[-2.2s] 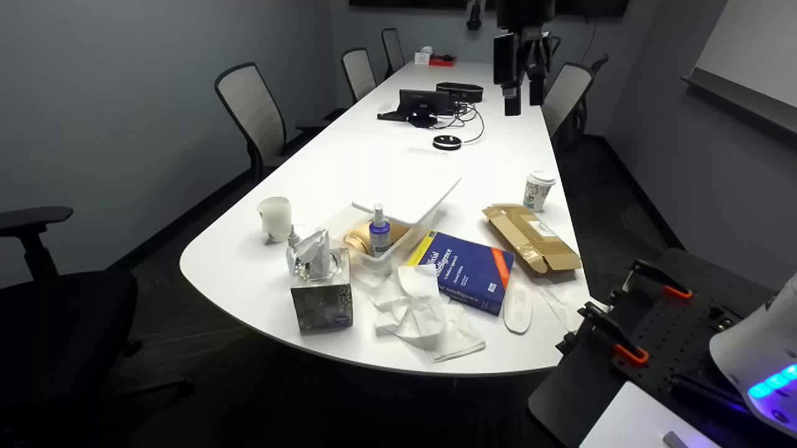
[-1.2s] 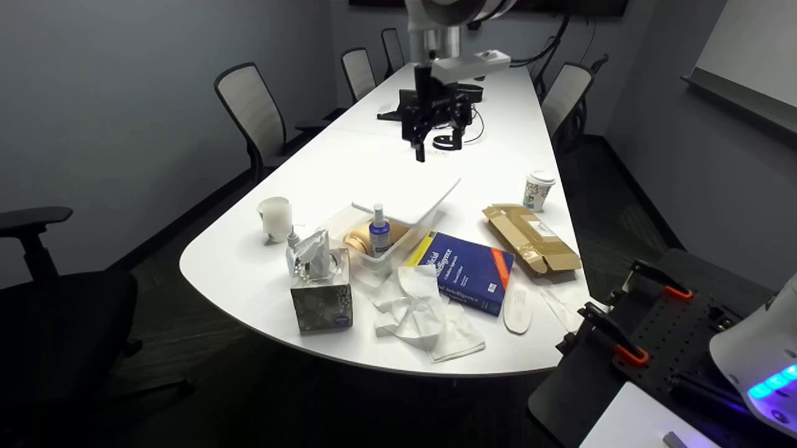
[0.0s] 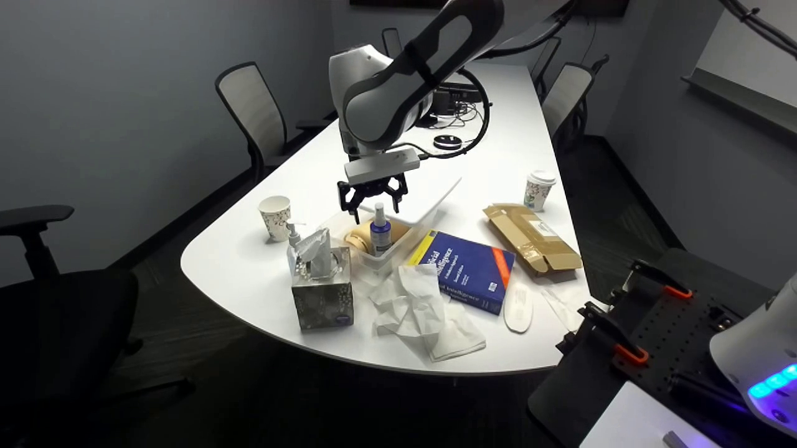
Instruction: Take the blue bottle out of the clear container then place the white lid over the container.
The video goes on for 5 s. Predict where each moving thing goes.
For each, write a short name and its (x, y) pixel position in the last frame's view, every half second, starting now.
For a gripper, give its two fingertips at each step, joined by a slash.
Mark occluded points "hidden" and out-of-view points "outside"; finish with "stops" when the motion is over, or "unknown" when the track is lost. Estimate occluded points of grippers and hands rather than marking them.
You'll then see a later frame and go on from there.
blue spray bottle: (381, 243) (381, 243) (381, 242) (379, 235) (384, 219) (411, 197) (437, 175) (460, 172) (481, 192) (487, 209) (474, 221)
gripper: (394, 212)/(358, 222) (396, 212)/(362, 222) (386, 220)/(370, 224) (384, 219)/(373, 222) (379, 201)/(368, 202) (381, 157)/(370, 157) (421, 132)/(409, 131) (482, 158)/(470, 158) (502, 182)/(491, 180) (499, 189)/(488, 187) (497, 188)/(475, 182)

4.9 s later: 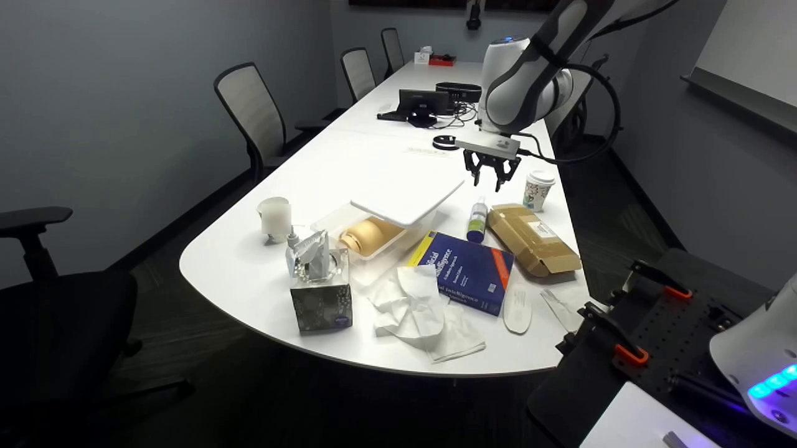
blue spray bottle: (477, 221) (454, 219) (440, 218) stops
white rectangular lid: (407, 192) (407, 192) (407, 192) (407, 192) (407, 192) (407, 193) (404, 196) (395, 202) (383, 209) (378, 211) (377, 214)
gripper: (497, 189)/(477, 184) (485, 172)/(452, 164) (438, 166)/(404, 163) (408, 191)/(379, 196) (393, 205)/(371, 215) (394, 214)/(374, 225) (386, 216)/(365, 225) (373, 222)/(352, 230) (361, 231)/(339, 239) (354, 234)/(332, 241) (349, 236)/(327, 242)

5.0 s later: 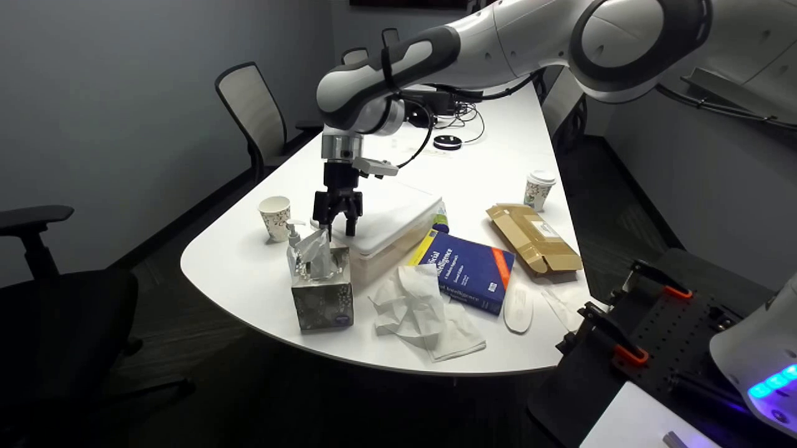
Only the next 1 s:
gripper: (349, 236)/(327, 242) (349, 236)/(327, 241) (357, 191)/(331, 197)

